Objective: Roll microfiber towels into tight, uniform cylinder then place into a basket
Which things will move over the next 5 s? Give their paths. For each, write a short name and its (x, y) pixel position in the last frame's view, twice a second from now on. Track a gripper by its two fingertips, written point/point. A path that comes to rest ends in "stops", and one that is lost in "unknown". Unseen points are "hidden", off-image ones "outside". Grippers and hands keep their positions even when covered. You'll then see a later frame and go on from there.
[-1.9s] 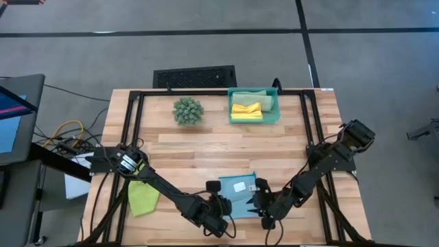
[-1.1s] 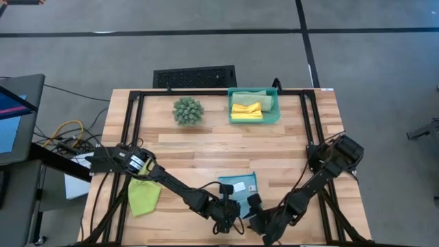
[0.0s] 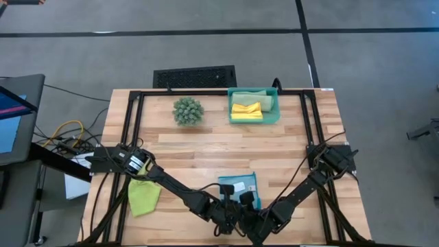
blue microfiber towel: (239, 196) (239, 198) (240, 209) (239, 209) (237, 209) (237, 209) (237, 208) (237, 207) (236, 206) stops
robot's left gripper: (238, 208)/(238, 208) (234, 208)/(234, 208) (232, 222)/(232, 222) (231, 218)/(231, 218) (223, 221)/(223, 221) (218, 213)/(218, 213) (223, 219)/(223, 219) (222, 228)/(222, 228) (209, 216)/(209, 216) (221, 217)/(221, 217) (222, 206)/(222, 206)
robot's right gripper: (239, 214)/(238, 211) (240, 217)/(240, 216) (245, 224)/(245, 223) (243, 221)/(243, 220) (242, 219)/(241, 218) (241, 220)/(241, 219) (240, 218)/(240, 217) (237, 212)/(237, 211) (236, 207)/(236, 205) (237, 206)/(235, 199) (247, 210)/(246, 205)

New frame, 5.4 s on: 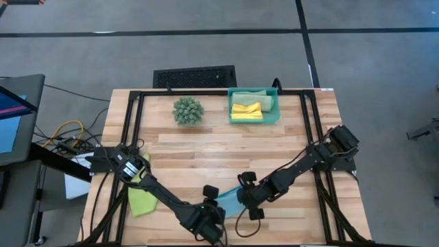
robot's right gripper: (243, 201)/(242, 196) (239, 203)/(239, 198) (245, 200)/(244, 193) (250, 197)/(249, 191) (240, 217)/(238, 211) (235, 214)/(231, 206) (236, 214)/(232, 206) (234, 211)/(234, 211) (233, 215)/(233, 214) (234, 212)/(234, 211) (237, 216)/(237, 215)

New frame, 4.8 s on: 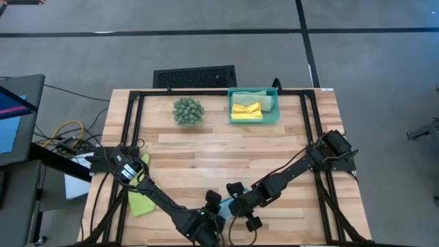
blue microfiber towel: (234, 207) (235, 211) (234, 210) (232, 207) (231, 207) (230, 203) (230, 203) (228, 200) (227, 198) stops
robot's left gripper: (220, 206)/(220, 206) (225, 219)/(225, 219) (222, 211)/(222, 211) (223, 218)/(223, 218) (217, 212)/(217, 212) (214, 210)/(214, 210) (212, 210)/(212, 210) (209, 208)/(209, 208) (208, 206)/(208, 206) (212, 204)/(212, 204) (206, 201)/(206, 201)
robot's right gripper: (235, 214)/(235, 213) (239, 218)/(238, 216) (232, 212)/(232, 210) (230, 209)/(229, 208) (229, 208)/(228, 206) (226, 203)/(223, 194) (236, 206)/(232, 195) (238, 204)/(236, 201) (235, 203)/(235, 202) (232, 193)/(231, 192) (236, 200)/(235, 199)

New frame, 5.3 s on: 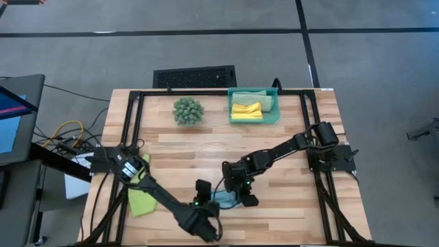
blue microfiber towel: (226, 199) (229, 206) (232, 211) stops
robot's left gripper: (209, 192)/(209, 192) (218, 201)/(218, 201) (218, 211)/(218, 211) (220, 217)/(220, 217) (213, 212)/(213, 212) (213, 212)/(213, 212) (213, 212)/(213, 212) (213, 212)/(213, 212) (213, 212)/(213, 212) (217, 218)/(217, 218) (220, 219)/(220, 219)
robot's right gripper: (238, 204)/(237, 203) (239, 208)/(239, 207) (241, 202)/(241, 201) (241, 204)/(240, 201) (241, 204)/(238, 198) (239, 201)/(236, 194) (243, 232)/(236, 225) (238, 222)/(230, 210) (234, 222)/(230, 215) (234, 223)/(233, 222) (231, 216)/(231, 215)

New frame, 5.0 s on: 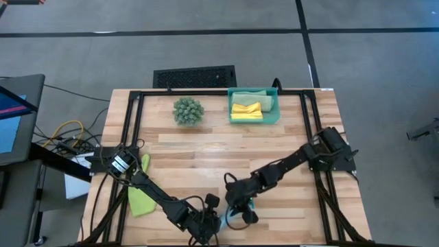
blue microfiber towel: (235, 212) (233, 208) (230, 205) (228, 203) (227, 203) (226, 203) stops
robot's left gripper: (220, 219)/(220, 219) (220, 213)/(220, 213) (219, 209)/(219, 209) (214, 206)/(214, 206) (213, 207)/(213, 207) (213, 207)/(213, 207) (209, 208)/(209, 208) stops
robot's right gripper: (231, 216)/(231, 215) (228, 208)/(228, 207) (227, 206)/(226, 205) (227, 207)/(226, 205) (226, 197)/(224, 190) (237, 204)/(236, 202) (232, 200)/(231, 198) (232, 201)/(231, 199) (228, 210)/(224, 202) (222, 206)/(217, 195) (223, 204)/(221, 200)

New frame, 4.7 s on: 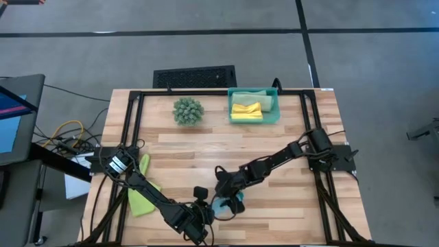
blue microfiber towel: (223, 203) (224, 204) (241, 180) (252, 123) (254, 105) (256, 104) (257, 107) (256, 110) stops
robot's left gripper: (208, 206)/(208, 206) (206, 203)/(206, 203) (189, 201)/(189, 201) (191, 198)/(191, 198) (191, 198)/(191, 198) (200, 195)/(200, 195) (214, 193)/(214, 193) (215, 186)/(215, 186) (213, 180)/(213, 180) stops
robot's right gripper: (222, 206)/(218, 196) (223, 203)/(222, 201) (240, 179)/(240, 177) (252, 118)/(253, 116) (256, 106)/(257, 104) (250, 105)/(250, 103) (254, 109)/(254, 107) (253, 112)/(253, 111) (252, 115)/(253, 108) (256, 109)/(258, 103) (254, 113)/(255, 112)

